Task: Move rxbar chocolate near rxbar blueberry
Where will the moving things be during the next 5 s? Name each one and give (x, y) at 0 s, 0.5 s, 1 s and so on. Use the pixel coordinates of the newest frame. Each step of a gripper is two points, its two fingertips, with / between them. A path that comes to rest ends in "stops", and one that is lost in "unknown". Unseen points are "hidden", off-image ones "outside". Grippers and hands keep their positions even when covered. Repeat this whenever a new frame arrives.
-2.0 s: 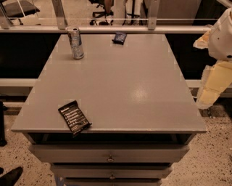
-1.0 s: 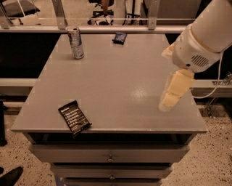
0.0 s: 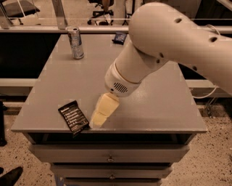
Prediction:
black chocolate rxbar: (75, 118) (75, 118) (75, 118) (74, 119) (73, 120) (72, 122) (72, 122) (88, 109) (107, 85) (107, 79) (109, 74)
robot gripper: (94, 126)/(110, 77) (72, 136)/(91, 87) (58, 142)/(80, 95) (52, 143)/(74, 101) (56, 137)/(71, 108) (60, 130)/(68, 114) (62, 126)/(66, 118) (77, 112)/(81, 104) (96, 86)/(99, 80) (96, 80)/(99, 73) (98, 75)/(100, 68)

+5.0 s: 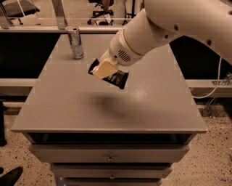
black chocolate rxbar: (109, 74) (123, 59) (135, 43) (132, 34) (129, 30) (128, 32) (127, 35) (128, 35) (130, 35) (130, 38) (131, 39)
robot gripper: (98, 75)/(100, 68) (112, 59)/(114, 53) (125, 42)/(127, 37) (123, 33)/(124, 29) (121, 28)/(123, 24) (120, 30)/(122, 26) (120, 32)/(121, 28) (121, 32)/(123, 28) (124, 31)/(125, 28) (124, 32)/(127, 27) (124, 34)/(133, 26)

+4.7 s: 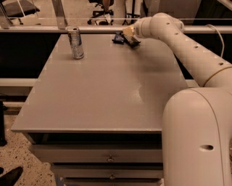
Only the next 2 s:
robot gripper: (124, 32)/(128, 27) (123, 35)/(135, 26) (123, 38)/(142, 25) (129, 43)/(154, 26) (147, 55)/(175, 31)

